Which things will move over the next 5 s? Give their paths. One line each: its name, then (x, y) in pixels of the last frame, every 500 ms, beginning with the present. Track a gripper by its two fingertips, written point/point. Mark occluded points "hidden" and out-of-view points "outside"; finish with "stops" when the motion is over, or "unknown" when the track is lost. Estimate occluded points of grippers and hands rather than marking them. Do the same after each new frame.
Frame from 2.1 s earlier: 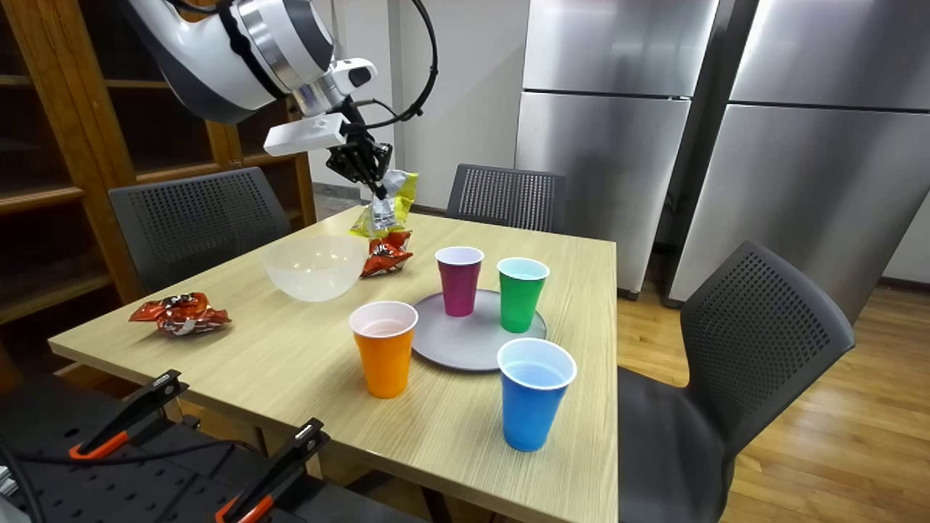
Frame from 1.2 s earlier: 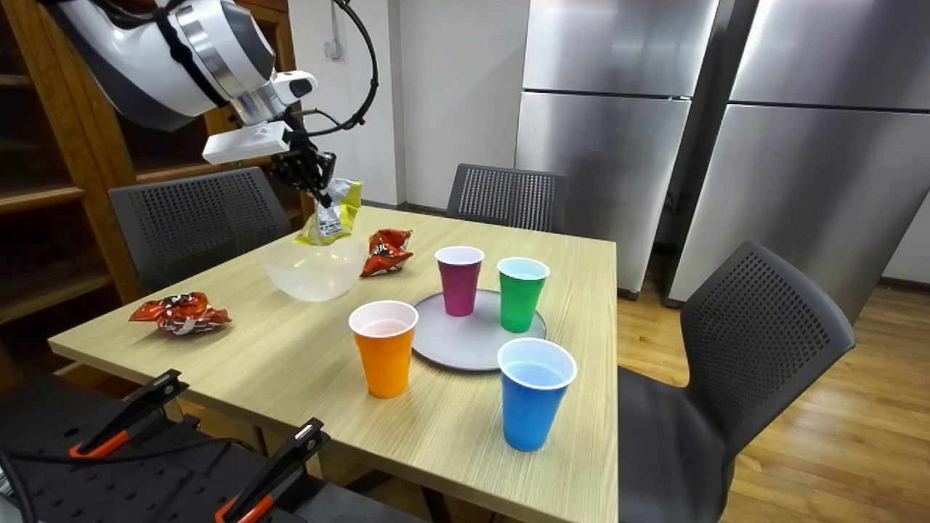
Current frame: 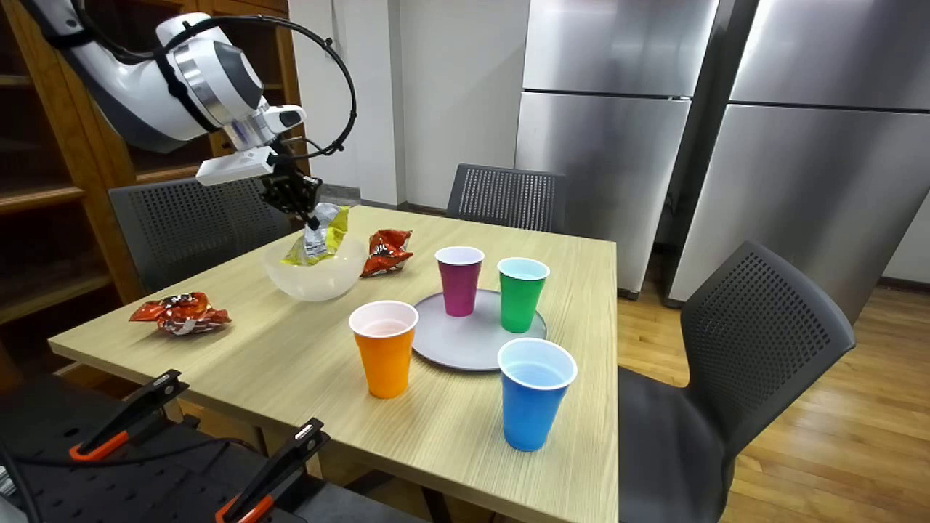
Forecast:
yellow snack bag: (320, 237) (330, 248) (336, 257) stops
gripper: (315, 226)/(314, 226) (325, 239)/(325, 239) (333, 244)/(325, 246) (340, 239)/(313, 245) (340, 231)/(302, 243) (326, 225)/(285, 239) (305, 229)/(260, 245) (293, 239)/(245, 257) (279, 245)/(229, 264) (258, 244)/(205, 264) (241, 248)/(185, 269)

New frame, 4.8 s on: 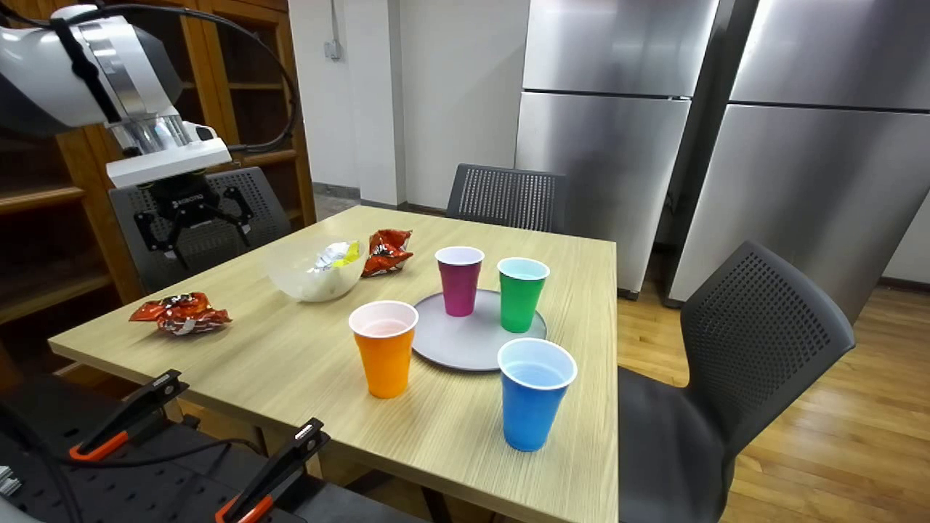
gripper: (246, 246)/(191, 267) (237, 254)/(180, 272) (238, 266)/(180, 283) (240, 267)/(183, 285) (231, 275)/(178, 294) (230, 285)/(178, 303) (234, 281)/(184, 296) (234, 282)/(185, 297) (231, 288)/(194, 299) (220, 296)/(210, 298) (216, 297)/(215, 297)

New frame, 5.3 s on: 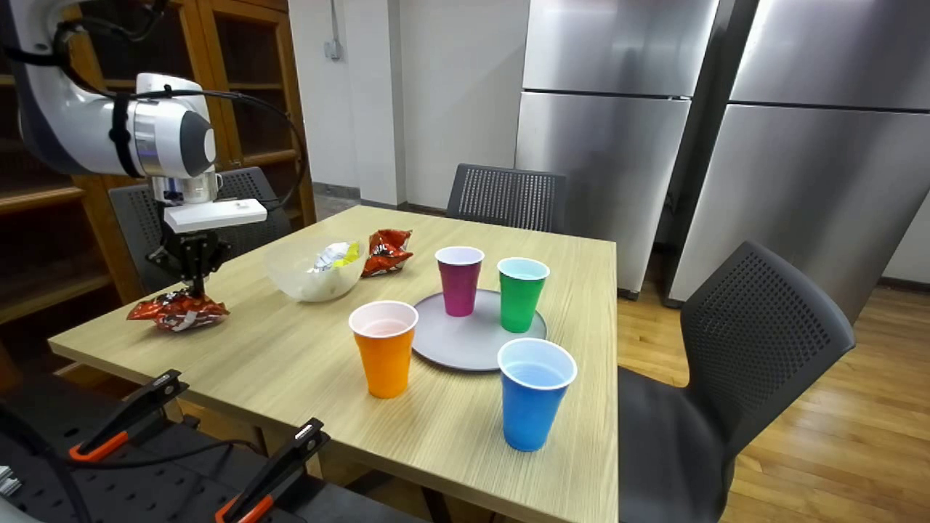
red snack bag: (177, 309) (166, 289) (178, 256) (195, 224) (228, 201) (254, 191) (259, 215) (273, 230) (289, 231) (295, 240) (301, 249)
gripper: (199, 294)/(199, 294) (183, 271)/(182, 271) (189, 235)/(189, 236) (206, 204)/(206, 205) (248, 170)/(247, 170) (260, 172)/(260, 172) (266, 196)/(265, 197) (280, 216)/(280, 216) (296, 218)/(295, 218) (305, 224)/(304, 224) (310, 238)/(310, 238)

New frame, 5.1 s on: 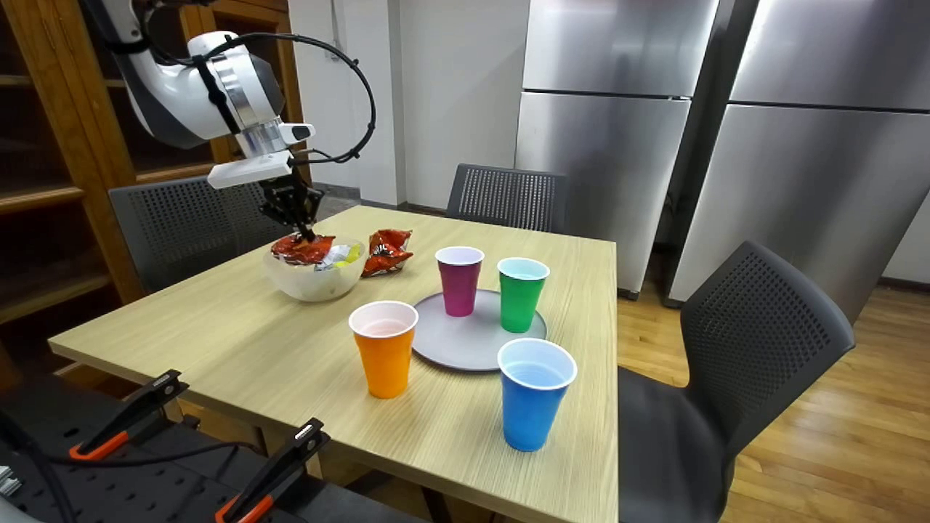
gripper: (311, 239)/(310, 240) (314, 247)/(314, 247) (318, 253)/(317, 253) (317, 256)/(309, 258) (310, 243)/(277, 250) (299, 215)/(254, 224) (298, 198)/(251, 208) (324, 190)/(278, 200) (356, 188)/(311, 197) (378, 193)/(333, 199) (386, 193)/(342, 198)

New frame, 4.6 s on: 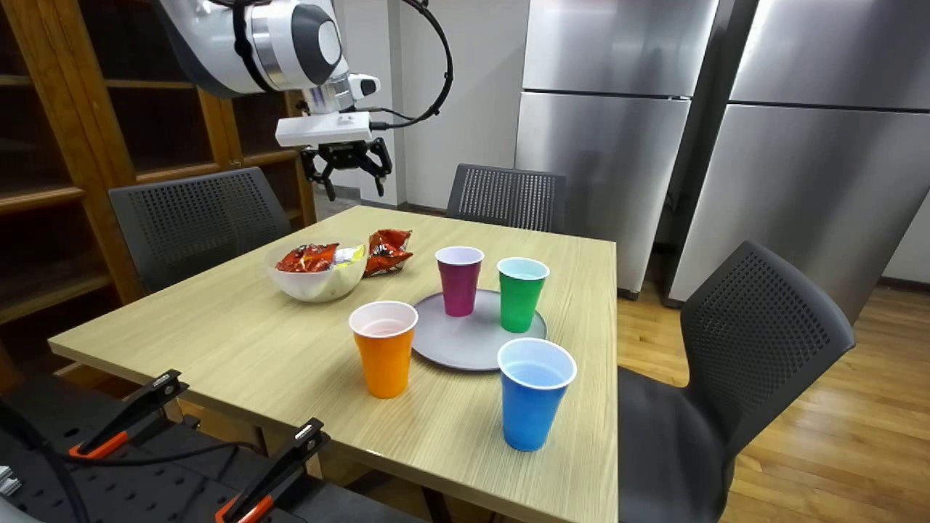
gripper: (380, 193)/(335, 199) (386, 194)/(343, 200) (391, 206)/(349, 210) (396, 219)/(357, 222) (397, 227)/(359, 230) (398, 227)/(359, 229) (397, 227)/(358, 230) (397, 230)/(359, 232) stops

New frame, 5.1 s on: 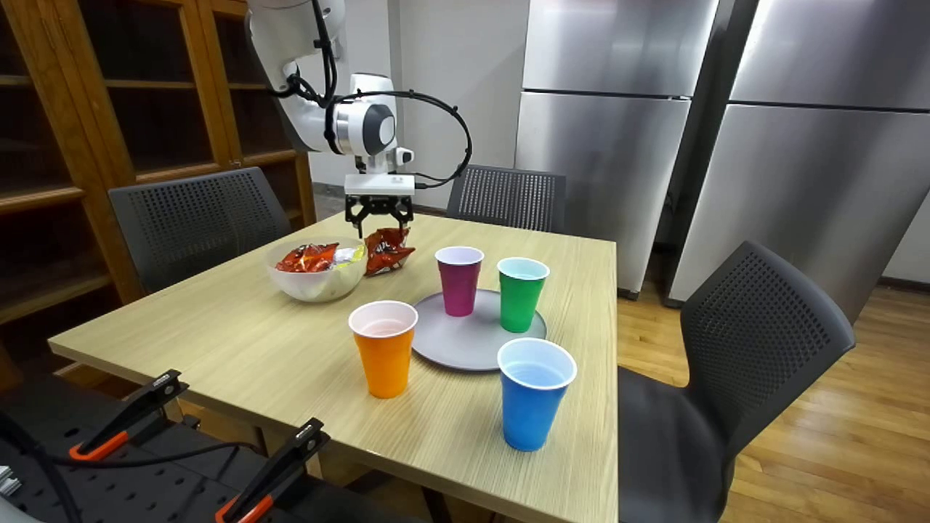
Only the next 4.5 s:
red snack bag: (385, 251) (385, 251) (385, 251) (386, 251) (385, 248) (381, 237) (368, 219) (356, 208) (344, 206) (337, 213)
gripper: (400, 236)/(363, 238) (400, 239)/(363, 240) (398, 241)/(368, 242) (387, 245)/(378, 245) (382, 243)/(381, 243) (378, 230)/(377, 230) (365, 212)/(364, 212) (352, 201)/(352, 201) (341, 198)/(340, 198) (332, 206)/(331, 206)

